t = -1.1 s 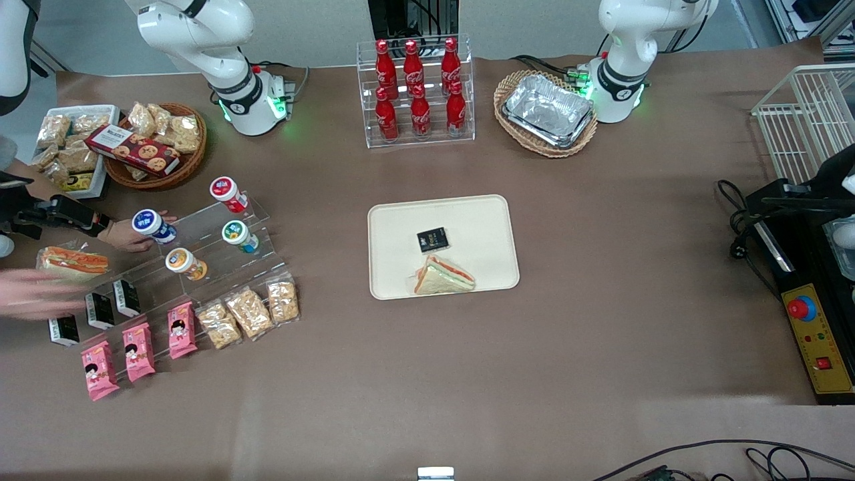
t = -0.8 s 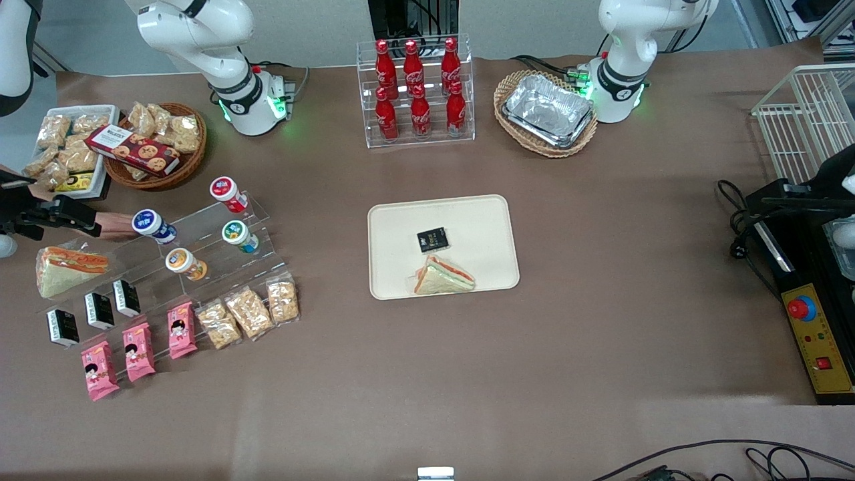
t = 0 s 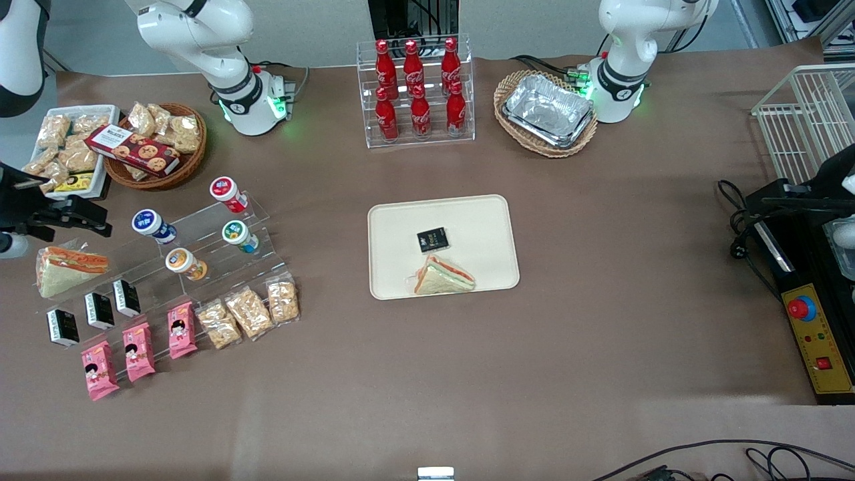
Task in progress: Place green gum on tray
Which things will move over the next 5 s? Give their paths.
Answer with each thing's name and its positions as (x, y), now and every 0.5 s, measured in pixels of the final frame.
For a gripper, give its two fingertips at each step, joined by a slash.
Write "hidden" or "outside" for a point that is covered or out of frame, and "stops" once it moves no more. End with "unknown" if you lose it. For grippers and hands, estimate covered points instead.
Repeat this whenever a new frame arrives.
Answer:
green gum bottle: (239, 237) (239, 237) (239, 237) (239, 237) (239, 237) (239, 237) (239, 237) (240, 237) (242, 239) (213, 232) (239, 220)
gripper: (58, 236)/(109, 231) (101, 225)/(146, 222) (137, 213)/(181, 211) (158, 224)/(199, 222) (188, 234)/(226, 231) (209, 235)/(245, 233) (218, 231)/(254, 229) (222, 232)/(255, 230) (229, 233)/(251, 232) (202, 228)/(226, 226) (160, 191)/(190, 189)

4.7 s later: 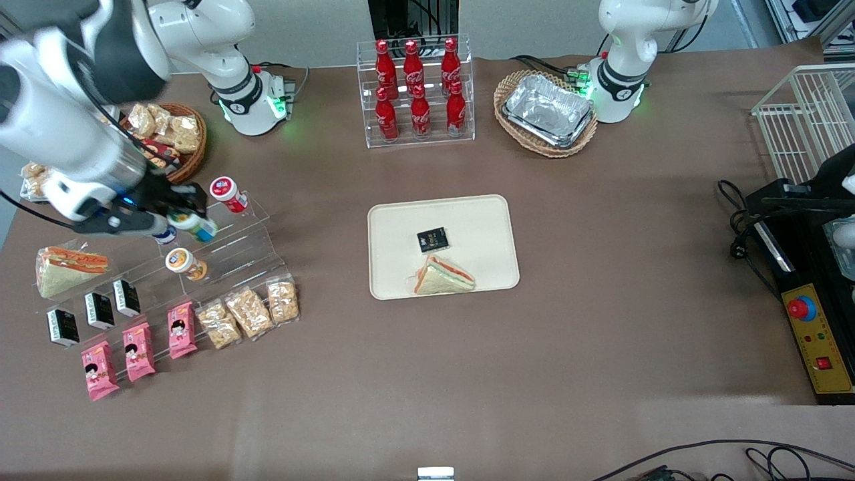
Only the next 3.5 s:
green gum bottle: (195, 224) (262, 218) (332, 212) (387, 216) hidden hidden (386, 214) (386, 214)
gripper: (179, 217)/(206, 215) (189, 187)/(220, 186) (319, 201)/(346, 203) (375, 214)/(398, 216) (382, 209)/(403, 210) (379, 208)/(404, 210) (361, 220)/(395, 223) (234, 236)/(278, 238)

